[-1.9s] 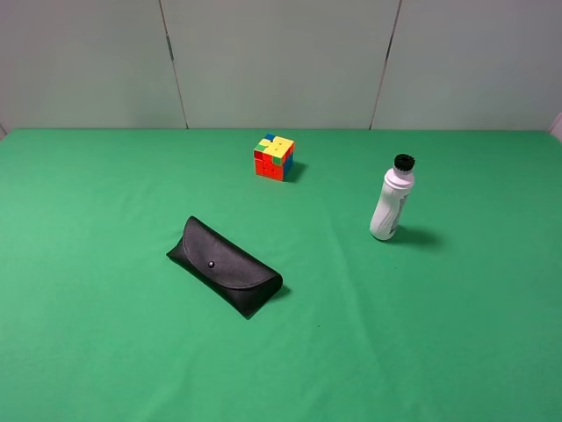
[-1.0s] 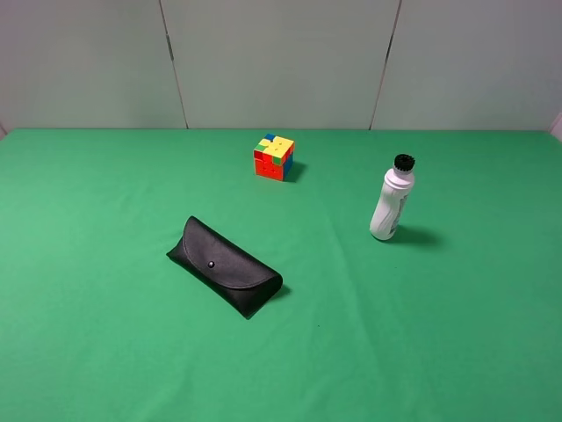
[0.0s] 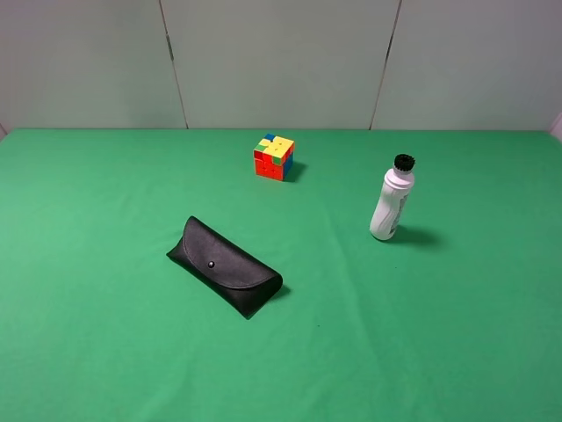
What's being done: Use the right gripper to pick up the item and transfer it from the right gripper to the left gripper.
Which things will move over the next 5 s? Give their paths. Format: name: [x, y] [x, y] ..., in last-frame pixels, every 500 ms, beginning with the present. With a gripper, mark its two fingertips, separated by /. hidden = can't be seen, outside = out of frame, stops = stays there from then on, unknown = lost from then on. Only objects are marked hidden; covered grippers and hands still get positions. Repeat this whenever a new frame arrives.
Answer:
white bottle with black brush cap: [393, 199] [393, 199] [393, 199] [393, 199] [393, 199] [393, 199] [393, 199] [398, 199] [403, 200] [406, 198] [382, 153]
right gripper: outside [533, 174]/[560, 167] [463, 156]/[518, 146] [401, 153]/[473, 143] [381, 168]/[449, 163] [367, 185]/[431, 182] [366, 198]/[428, 193] [378, 201]/[423, 197] [389, 202]/[419, 198] [391, 200]/[421, 196] [366, 148]/[396, 152]

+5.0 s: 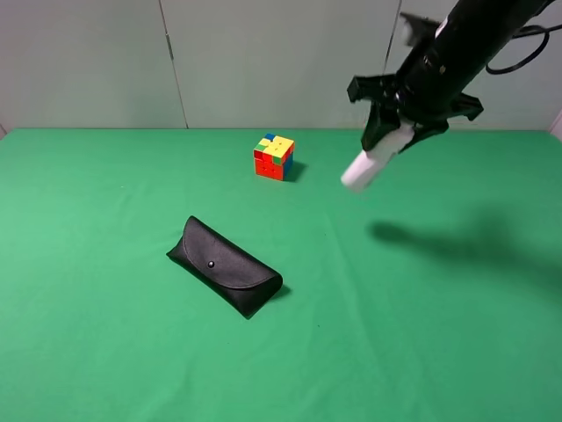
white bottle with black brush cap: [382, 153] [357, 142] [327, 167] [309, 178] [306, 164] [302, 147] [299, 146] stops
left gripper: outside outside outside outside outside outside outside outside outside [34, 95]/[80, 168] [140, 107]/[160, 202]
right gripper: [366, 148]/[396, 152] [343, 127]/[371, 138] [317, 149]/[341, 162] [301, 159]/[323, 171] [299, 145]/[321, 157] [296, 127]/[317, 141] [294, 124]/[315, 141] [292, 122]/[313, 140] [292, 122]/[313, 140] [292, 122]/[313, 140] [291, 127]/[313, 144]

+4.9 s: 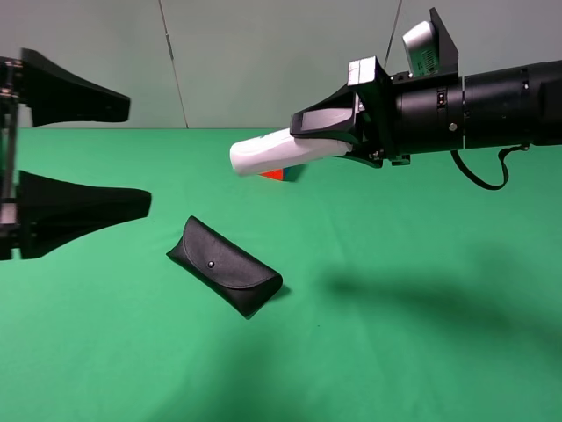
left gripper: [129, 109]/[150, 203] [195, 98]/[208, 195] [229, 100]/[242, 192] [259, 106]/[271, 193] [283, 116]/[293, 198] [307, 125]/[315, 203] [315, 121]/[327, 196] [318, 122]/[332, 195] [317, 126]/[332, 192] stops
right gripper: [291, 127]/[313, 143] [291, 130]/[313, 146] [291, 132]/[313, 148] [291, 134]/[313, 149] [291, 135]/[313, 150] [291, 136]/[313, 150] stops

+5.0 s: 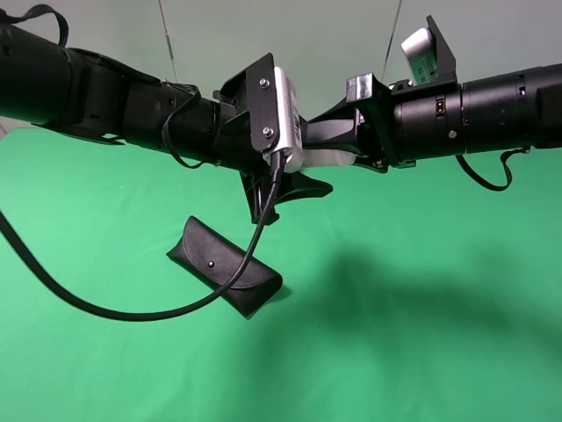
white bottle with black brush cap: [301, 156] [294, 147] stops
left gripper: [316, 130]/[332, 188] [314, 140]/[324, 178] stops
right gripper: [295, 137]/[316, 151] [289, 114]/[325, 151] [325, 91]/[365, 119] [361, 68]/[404, 86] [390, 84]/[438, 94] [432, 114]/[485, 121] outside outside outside outside outside

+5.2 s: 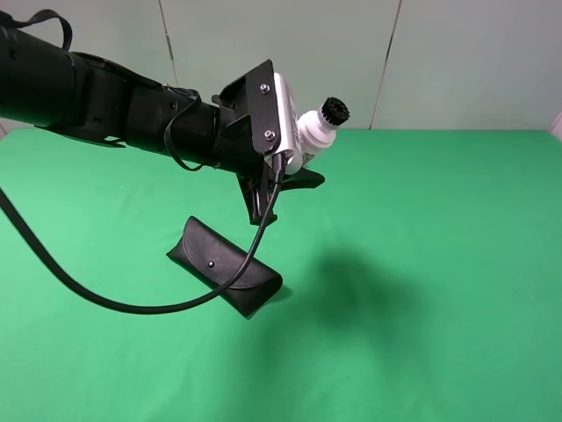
white bottle with black brush cap: [294, 146] [294, 146] [295, 146] [296, 145] [282, 142] [252, 136] [222, 130] [171, 123] [145, 139] [149, 176] [147, 186]
left gripper: [314, 140]/[324, 179] [314, 140]/[324, 179] [315, 140]/[325, 180] [316, 140]/[327, 180] [300, 139]/[313, 176] [263, 137]/[284, 168] [227, 135]/[254, 160] [169, 136]/[202, 145] [141, 153]/[175, 158] [142, 191]/[175, 196] [140, 200]/[172, 205]

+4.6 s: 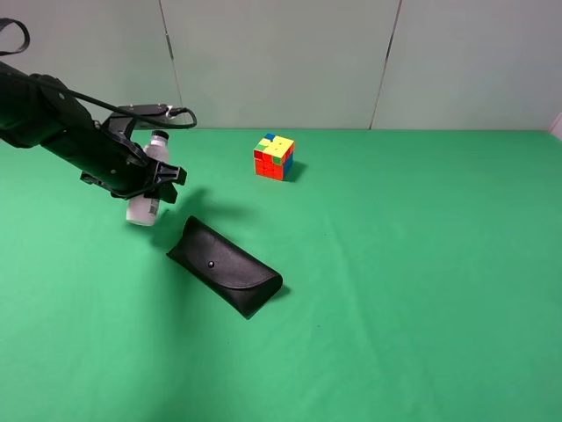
white bottle with black brush cap: [149, 180] [146, 186] [143, 193] [155, 202] [169, 209] stops
left gripper: [142, 195]/[175, 200] [139, 201]/[171, 206] [136, 207]/[168, 212] [135, 209]/[174, 210] [128, 191]/[178, 190] [99, 156]/[154, 158] [57, 121]/[113, 127] [17, 89]/[71, 99] [0, 113]/[11, 121] outside outside

